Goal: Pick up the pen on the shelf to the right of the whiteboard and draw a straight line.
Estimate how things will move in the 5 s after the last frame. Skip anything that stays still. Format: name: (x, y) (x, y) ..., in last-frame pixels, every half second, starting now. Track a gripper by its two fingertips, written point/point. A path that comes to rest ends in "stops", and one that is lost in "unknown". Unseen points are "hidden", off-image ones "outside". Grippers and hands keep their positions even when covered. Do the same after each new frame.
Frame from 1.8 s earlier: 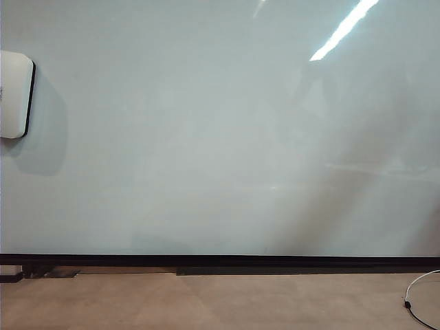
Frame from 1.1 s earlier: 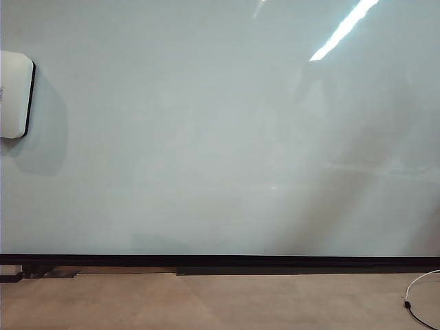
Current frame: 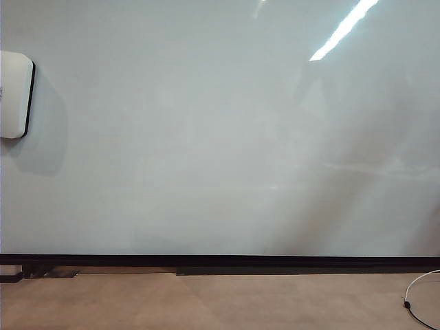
black and white marker pen: hidden hidden hidden hidden hidden hidden hidden (403, 113) (325, 114) (307, 118) (303, 123)
robot's right gripper: outside outside outside outside outside outside outside (425, 102)/(430, 101) (335, 110)/(339, 110) (317, 115)/(321, 115) (306, 123)/(310, 123)

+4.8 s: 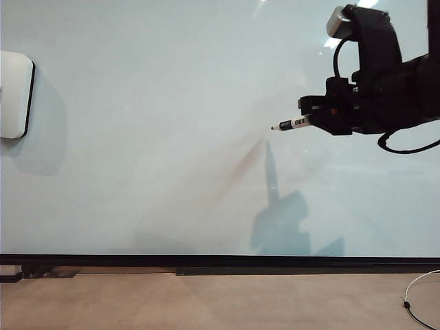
black and white marker pen: (300, 122) (306, 124) (311, 125) (315, 127) (326, 128) (342, 127) (361, 127) (386, 127) (420, 118) hidden hidden
robot's right gripper: (308, 117)/(313, 117) (310, 122)/(314, 122) (318, 121)/(323, 121) (325, 123)/(329, 122) (332, 126)/(336, 126) (357, 120)/(362, 119) (371, 121)/(376, 120) (408, 111)/(414, 111) (428, 112)/(433, 111) outside outside

